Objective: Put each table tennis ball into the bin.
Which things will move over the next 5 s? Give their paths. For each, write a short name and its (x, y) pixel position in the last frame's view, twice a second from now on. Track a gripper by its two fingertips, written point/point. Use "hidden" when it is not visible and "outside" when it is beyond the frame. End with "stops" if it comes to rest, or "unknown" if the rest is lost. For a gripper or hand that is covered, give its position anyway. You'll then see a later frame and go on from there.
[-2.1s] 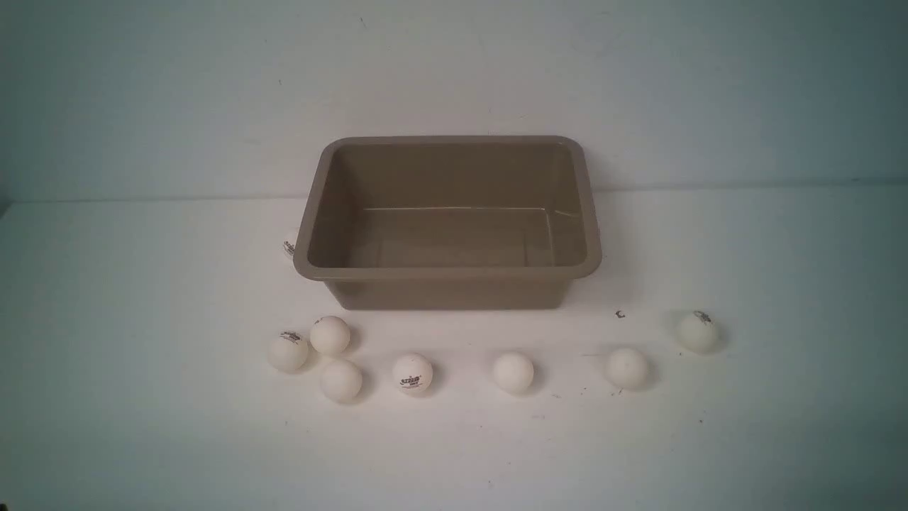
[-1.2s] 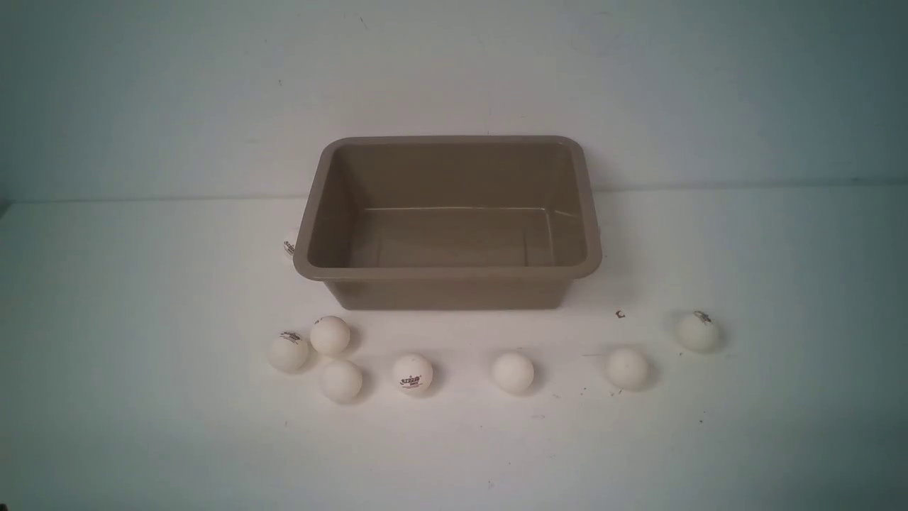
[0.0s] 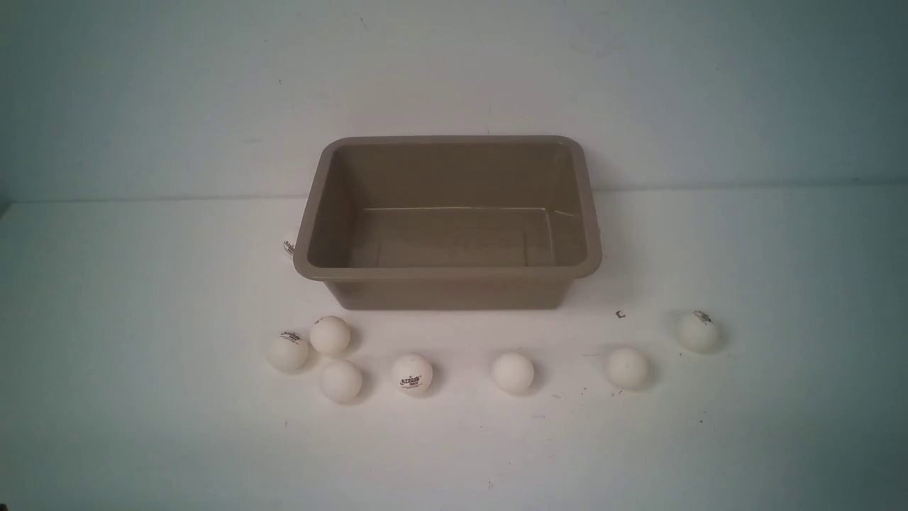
robot's left gripper: outside outside outside outside outside outside outside outside (100, 278)/(100, 278) (135, 244)/(135, 244) (209, 385)/(209, 385)
robot's right gripper: outside outside outside outside outside outside outside outside outside outside (848, 216)/(849, 215)

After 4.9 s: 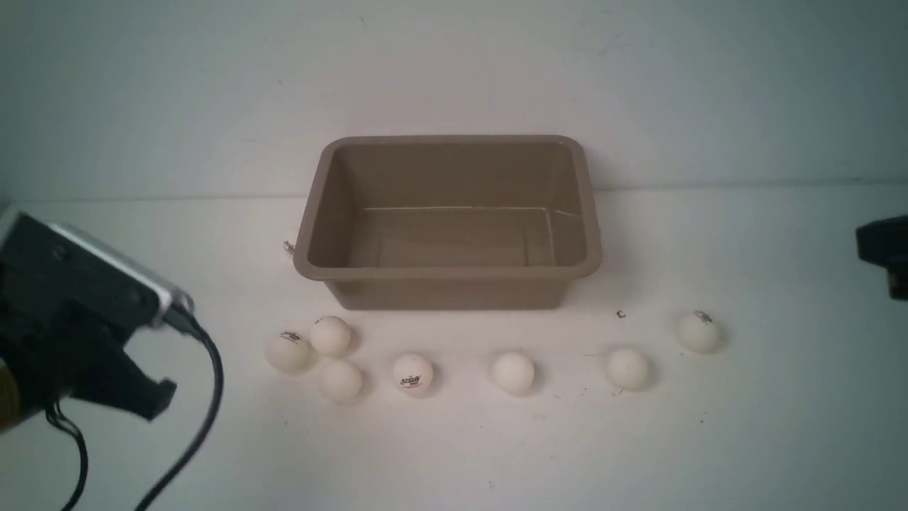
robot's left gripper: (167, 355)/(167, 355) (270, 358)/(270, 358) outside (192, 332)/(194, 332) (222, 306)/(234, 310) (217, 288)/(229, 293) stops
robot's right gripper: (857, 224)/(858, 224) (826, 202)/(826, 201) (809, 190)/(809, 190) (794, 194)/(795, 194) (784, 266)/(784, 266) (732, 253)/(733, 253) (705, 277)/(720, 272) (669, 318)/(717, 302) (677, 334)/(718, 322) (677, 279)/(713, 269) (542, 186)/(575, 171)

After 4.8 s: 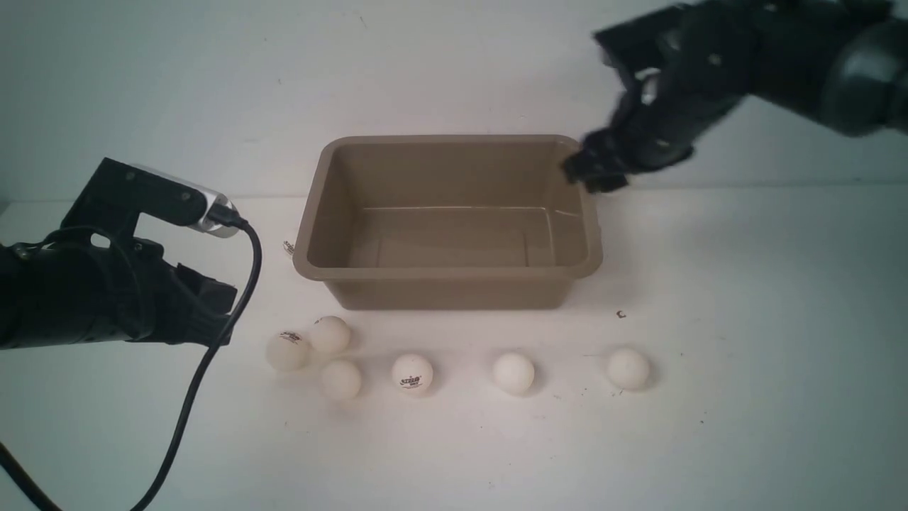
white table tennis ball: hidden (529, 212) (499, 250) (460, 221) (434, 214) (411, 208) (404, 208) (419, 210) (433, 212) (439, 212) (431, 212)
white table tennis ball: (627, 368) (627, 368) (627, 368) (627, 368) (627, 368) (627, 368) (620, 349) (585, 259) (544, 200) (493, 235) (462, 231)
robot's left gripper: (219, 290)/(230, 294) (223, 293)/(234, 298) (224, 295)/(235, 299) (232, 306)/(243, 311) (235, 310)/(246, 315) (235, 311)/(246, 316) (235, 311)/(246, 316) (235, 311)/(246, 316) (238, 318)/(248, 323) stops
robot's right gripper: (606, 189)/(640, 174) (508, 214)/(539, 201) (559, 168)/(600, 144) (646, 268)/(687, 244) (624, 361)/(662, 340) (611, 358)/(647, 338) (605, 371)/(636, 354) (624, 263)/(659, 243) (516, 201)/(547, 183) (513, 211)/(554, 187) (519, 227)/(557, 207)

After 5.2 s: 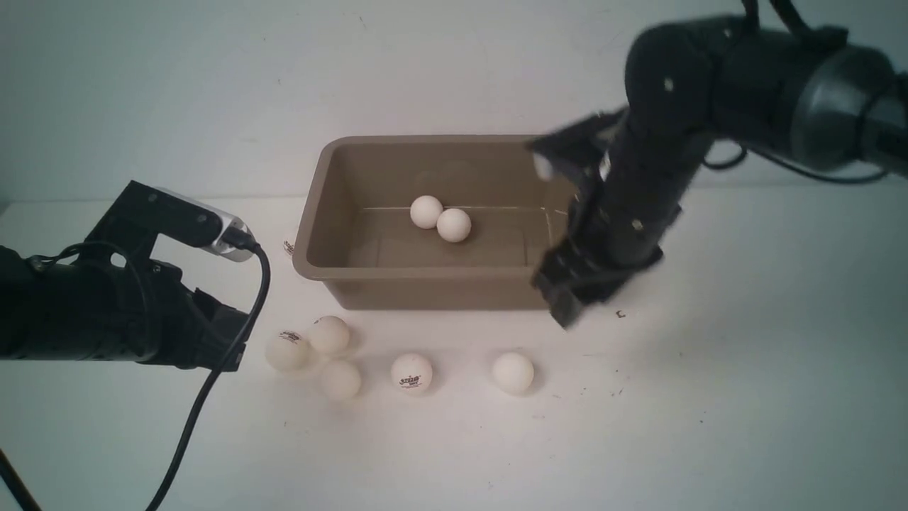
white table tennis ball: (454, 224) (455, 225) (458, 227) (463, 229) (469, 230) stops
white table tennis ball: (512, 372) hidden hidden (512, 372) (512, 372) (512, 372) hidden hidden hidden (512, 246) (511, 238)
robot's right gripper: (554, 309)/(587, 289) (551, 344)/(581, 325) (508, 391)/(535, 365) (492, 377)/(529, 343) (484, 367)/(521, 333) (478, 382)/(512, 348) (510, 391)/(535, 365) (468, 297)/(496, 267) (463, 171)/(491, 144) (478, 219)/(515, 188) (433, 215)/(481, 182)

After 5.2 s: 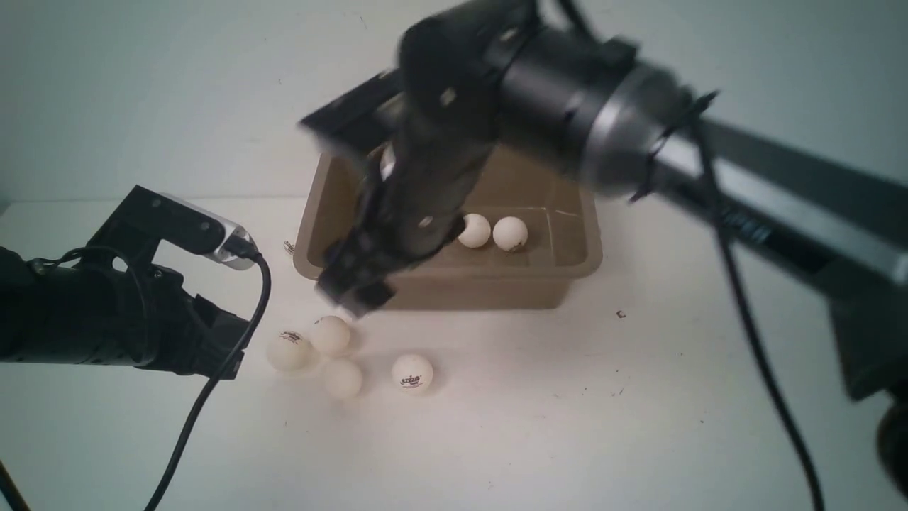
white table tennis ball: (511, 234) hidden hidden hidden (499, 230) (504, 220) (507, 210) (499, 210) (492, 210) stops
white table tennis ball: (411, 373) (411, 373) (411, 373) (407, 355) hidden hidden (477, 279) (461, 277) stops
robot's left gripper: (239, 327)/(249, 332) (238, 329)/(249, 335) (238, 330)/(248, 335) (238, 330)/(248, 335) (237, 328)/(247, 334) (225, 315)/(245, 328) (237, 289)/(258, 336) (242, 262)/(277, 285) (194, 307)/(237, 319) (238, 310)/(279, 321) (256, 306)/(286, 327)
robot's right gripper: (356, 299)/(403, 258) (372, 381)/(411, 336) (398, 387)/(433, 345) (398, 392)/(423, 363) (390, 180)/(420, 147) (474, 204)/(512, 179) (505, 155)/(549, 120) (592, 54)/(647, 14) (584, 59)/(640, 21) (586, 72)/(641, 35) (585, 71)/(640, 34)

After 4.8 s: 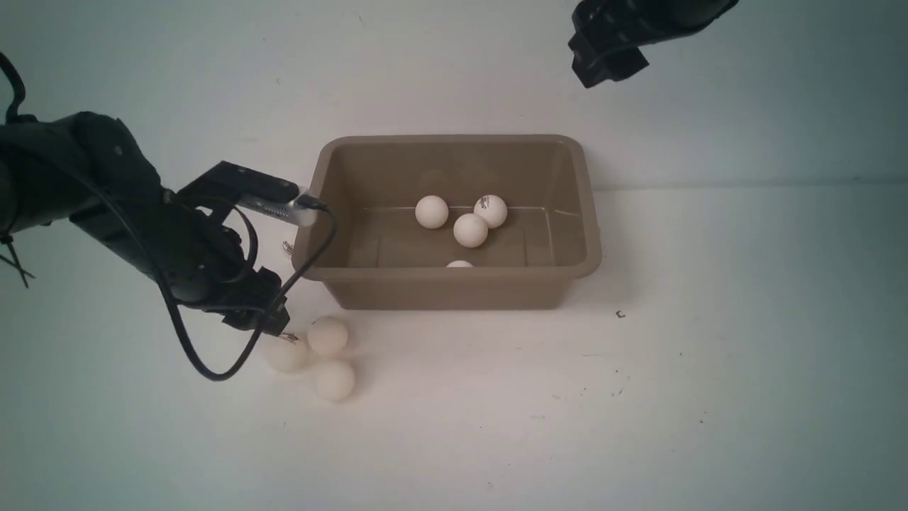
white table tennis ball: (458, 277) (458, 277) (458, 277) (458, 277) (458, 277) (458, 277) (458, 277) (458, 277) (462, 277) (471, 277) (481, 277)
white table tennis ball: (287, 352) (285, 353) (285, 353) (285, 353) (275, 359) (226, 274) (329, 221) hidden (415, 281) stops
robot's left gripper: (248, 308)/(283, 325) (259, 318)/(287, 341) (275, 339)/(302, 361) (282, 338)/(302, 353) (266, 347)/(288, 360) (206, 303)/(232, 319) (332, 178)/(357, 196) (359, 212)/(393, 239) (289, 216)/(327, 237) (290, 358)/(332, 373) (307, 360)/(354, 377)

